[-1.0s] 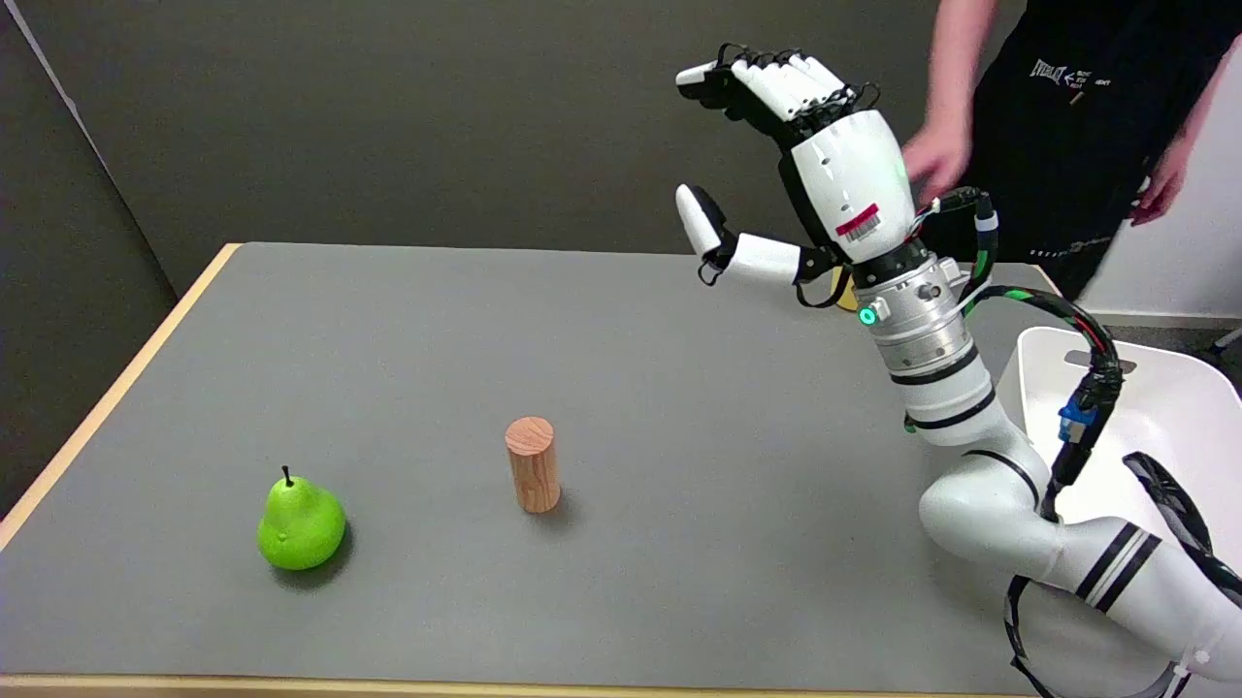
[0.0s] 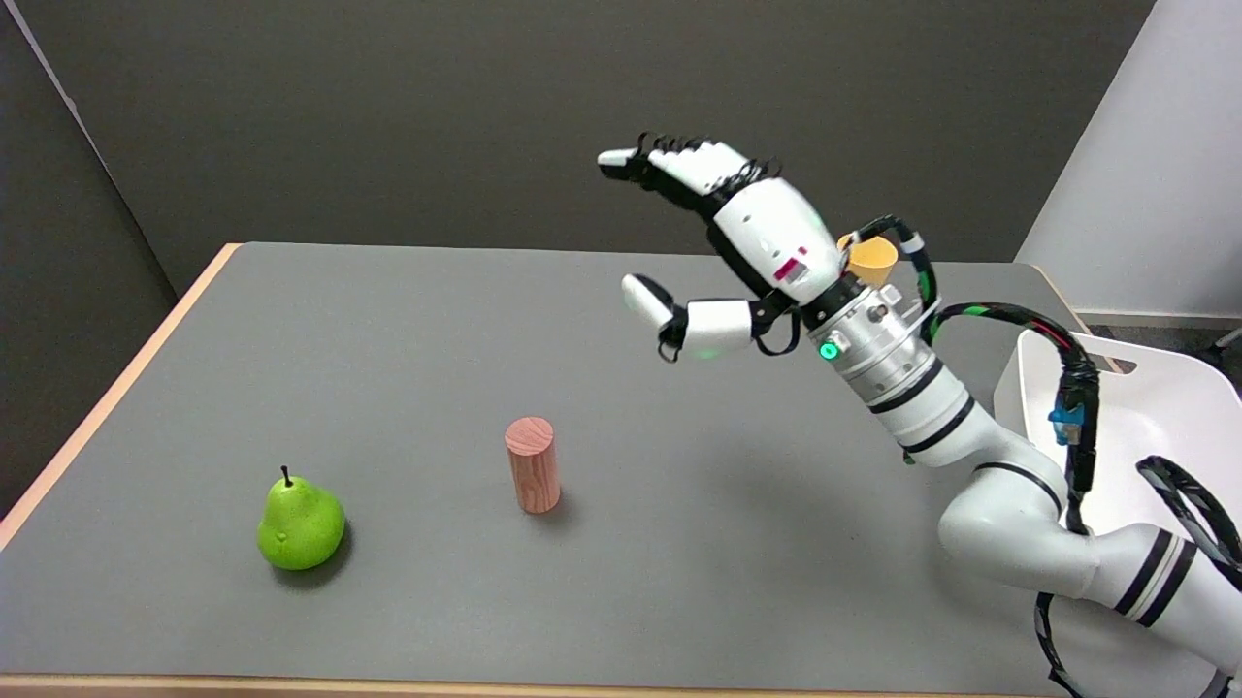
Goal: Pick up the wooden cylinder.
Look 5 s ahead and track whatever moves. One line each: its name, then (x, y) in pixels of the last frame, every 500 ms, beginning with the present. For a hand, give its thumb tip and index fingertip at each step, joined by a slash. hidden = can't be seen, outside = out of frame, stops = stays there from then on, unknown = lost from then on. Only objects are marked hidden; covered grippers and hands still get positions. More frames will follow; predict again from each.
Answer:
wooden cylinder: (534, 465) (534, 465) (534, 465) (534, 465) (534, 465) (534, 465) (534, 465) (534, 466) (535, 470) (535, 466) (540, 421)
white robot hand: (627, 281)/(600, 159) (580, 364)/(551, 264) (559, 432)/(524, 343) (545, 446)/(514, 354) (533, 446)/(504, 356) (527, 459)/(500, 373) (521, 471)/(496, 390) (517, 480)/(495, 410) (515, 482)/(506, 434) (505, 487)/(512, 422) (505, 448)/(512, 382)

